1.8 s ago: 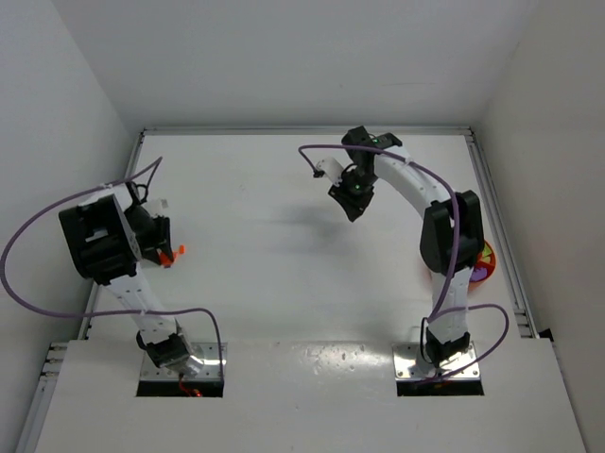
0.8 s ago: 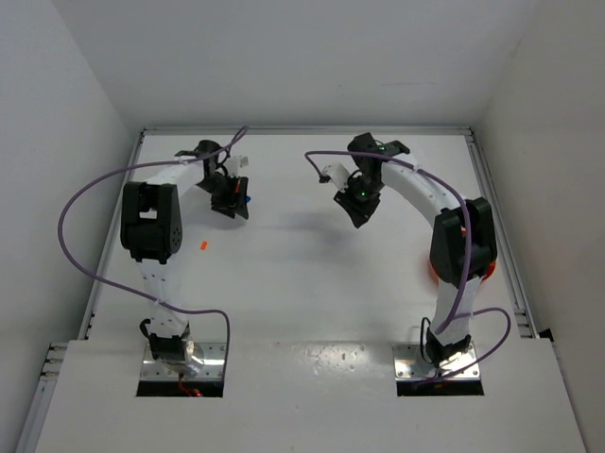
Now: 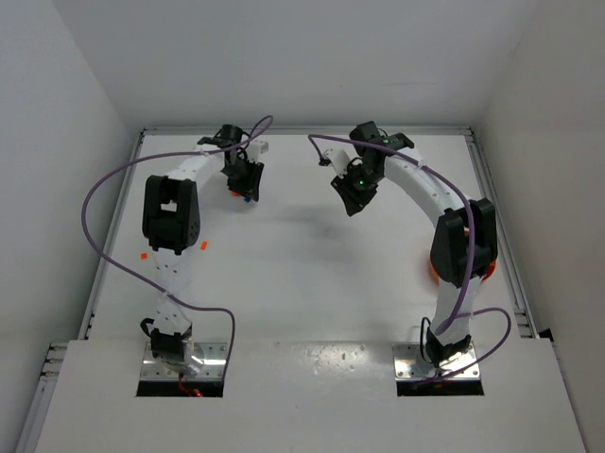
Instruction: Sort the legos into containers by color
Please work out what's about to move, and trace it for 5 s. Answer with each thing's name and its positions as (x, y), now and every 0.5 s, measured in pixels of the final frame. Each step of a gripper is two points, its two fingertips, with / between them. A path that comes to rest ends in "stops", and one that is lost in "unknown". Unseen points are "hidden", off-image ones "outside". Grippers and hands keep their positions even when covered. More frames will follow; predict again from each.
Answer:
small blue lego: (248, 199) (248, 199) (248, 199) hidden hidden hidden (276, 224) (276, 222) (275, 224) (278, 225) hidden
robot's left gripper: (249, 196)/(257, 199) (247, 193)/(256, 196) (244, 196)/(253, 199) (244, 198)/(253, 201) (246, 198)/(249, 199) (263, 220)/(265, 221) (275, 222)/(276, 220) (275, 218)/(276, 216) (275, 221)/(275, 218) (278, 223)/(278, 221) (279, 224)/(279, 221)
robot's right gripper: (350, 213)/(353, 209) (351, 214)/(354, 210) (351, 214)/(355, 210) (352, 214)/(355, 210) (352, 214)/(355, 210) (340, 222)/(345, 216) (307, 215)/(312, 208) (288, 231)/(293, 216) (285, 230)/(288, 218) (282, 228)/(286, 214) (278, 230)/(282, 216)

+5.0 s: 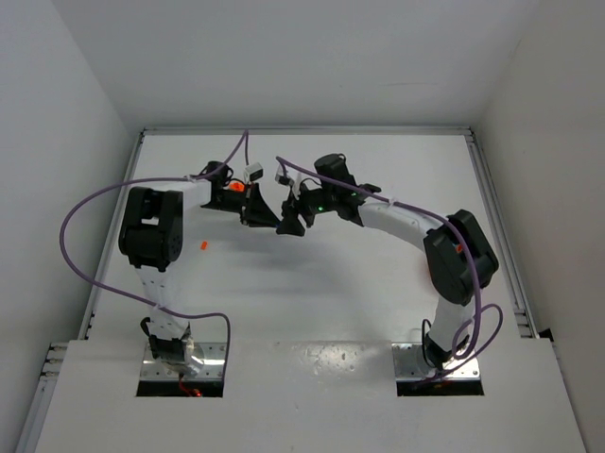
small blue lego: hidden hidden hidden hidden hidden hidden hidden (451, 258) (451, 260) (451, 270) (451, 270)
robot's left gripper: (279, 223)/(279, 221) (280, 224)/(280, 222) (280, 223)/(281, 221) (274, 213)/(274, 206) (254, 202)/(259, 198) (264, 205)/(271, 206) (274, 209)/(280, 211) stops
robot's right gripper: (278, 230)/(282, 215) (278, 225)/(280, 219) (278, 224)/(280, 221) (284, 225)/(285, 222) (331, 232)/(333, 229) (413, 223)/(415, 221) (448, 244)/(450, 242) (448, 258)/(450, 255) (449, 259)/(451, 257) (451, 253)/(453, 250) (449, 254)/(453, 249)

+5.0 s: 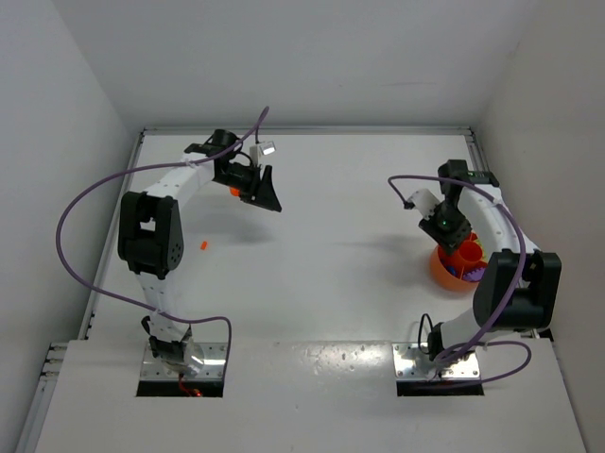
round orange lego: (237, 190) (237, 190) (237, 190) (237, 190) (237, 190) (237, 190) (239, 190) (244, 198) (256, 204) (286, 209) (300, 211)
robot's left gripper: (274, 208)/(281, 209) (245, 177)/(260, 180) (222, 180)/(236, 192) (222, 174)/(232, 190) (232, 179)/(240, 194) (231, 177)/(239, 191) (232, 182)/(238, 193) (237, 185)/(241, 194) (250, 200)/(252, 208) (278, 203)/(280, 212) (294, 208)/(296, 213)
robot's right gripper: (449, 254)/(453, 249) (428, 225)/(435, 220) (411, 219)/(420, 212) (405, 219)/(415, 211) (404, 220)/(414, 211) (401, 221)/(411, 212) (398, 218)/(408, 210) (396, 219)/(406, 210) (375, 221)/(384, 215) (333, 199)/(346, 202) (311, 191)/(325, 200)

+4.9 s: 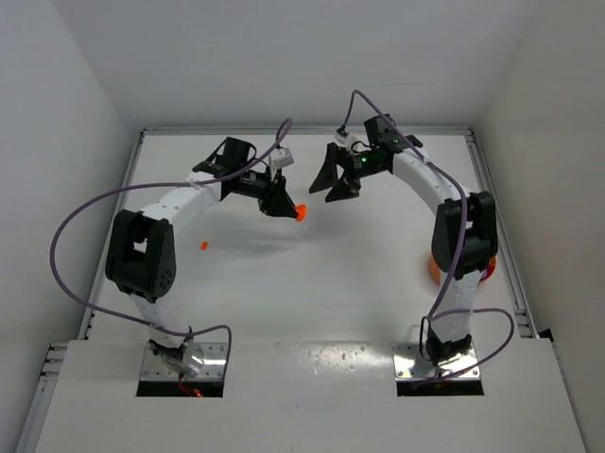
round orange lego: (300, 211) (301, 210) (304, 208) (379, 207) (442, 229) (471, 249) (470, 252) (466, 255) hidden hidden hidden
robot's left gripper: (294, 208)/(296, 213) (296, 204)/(298, 210) (290, 197)/(299, 215) (277, 195)/(289, 213) (279, 195)/(290, 210) (278, 194)/(288, 208) (277, 196)/(288, 210) (273, 197)/(287, 208) (229, 180)/(249, 189) (194, 222)/(207, 226) (189, 236)/(202, 239)
robot's right gripper: (311, 191)/(325, 200) (301, 205)/(305, 208) (304, 204)/(304, 204) (383, 202)/(383, 202) (446, 228)/(446, 228) (469, 245)/(469, 245) (466, 250)/(466, 250) (464, 248)/(472, 247) (450, 202)/(461, 198) (375, 206)/(382, 201) (363, 203)/(370, 197)

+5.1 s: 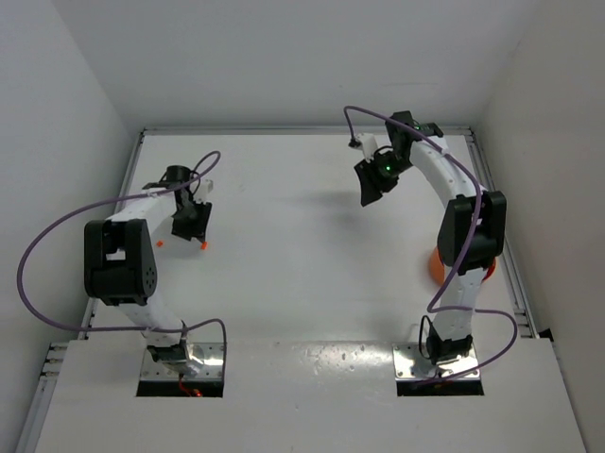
rectangular orange lego: (203, 245) (203, 245) (210, 247) (234, 239) (261, 224) (265, 224) (265, 224) (265, 224) hidden hidden hidden
robot's left gripper: (192, 238)/(204, 240) (198, 242)/(209, 244) (203, 242)/(205, 243) (242, 229)/(243, 228) (266, 220)/(266, 220) (267, 220)/(267, 219) (266, 219)/(266, 219) (266, 220)/(266, 219) (265, 221)/(266, 219) (247, 214)/(252, 212) (246, 187)/(264, 197)
robot's right gripper: (363, 203)/(370, 198) (362, 205)/(369, 199) (360, 206)/(367, 200) (337, 217)/(345, 209) (284, 217)/(287, 202) (275, 229)/(275, 212) (267, 235)/(267, 218) (265, 225)/(266, 217) (265, 224)/(266, 219) (298, 229)/(299, 224) (405, 215)/(409, 211)

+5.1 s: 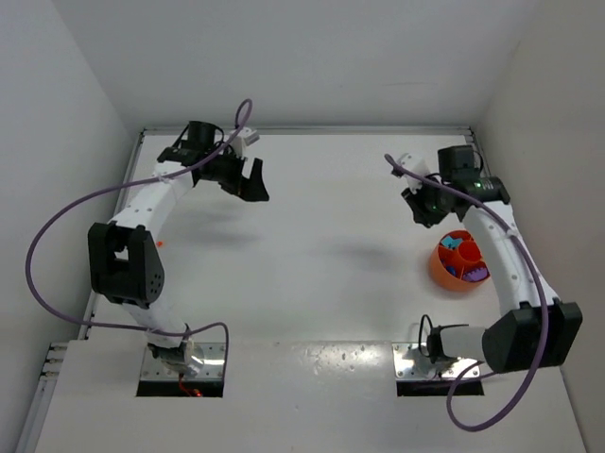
robot's left gripper: (249, 186)/(268, 197) (254, 172)/(274, 183) (259, 177)/(281, 189) (251, 176)/(274, 189) (209, 187)/(231, 193) (158, 224)/(182, 227) (147, 239)/(162, 242) (152, 240)/(164, 243) (152, 237)/(162, 243) (158, 242)/(163, 246) (163, 247)/(165, 248)
robot's right gripper: (417, 218)/(421, 214) (463, 249)/(468, 246) (470, 255)/(475, 252) (463, 252)/(477, 245) (451, 217)/(465, 209) (410, 198)/(434, 185) (402, 204)/(425, 196) (392, 216)/(413, 213) (389, 219)/(408, 217) (388, 222)/(405, 221) (387, 225)/(402, 223)

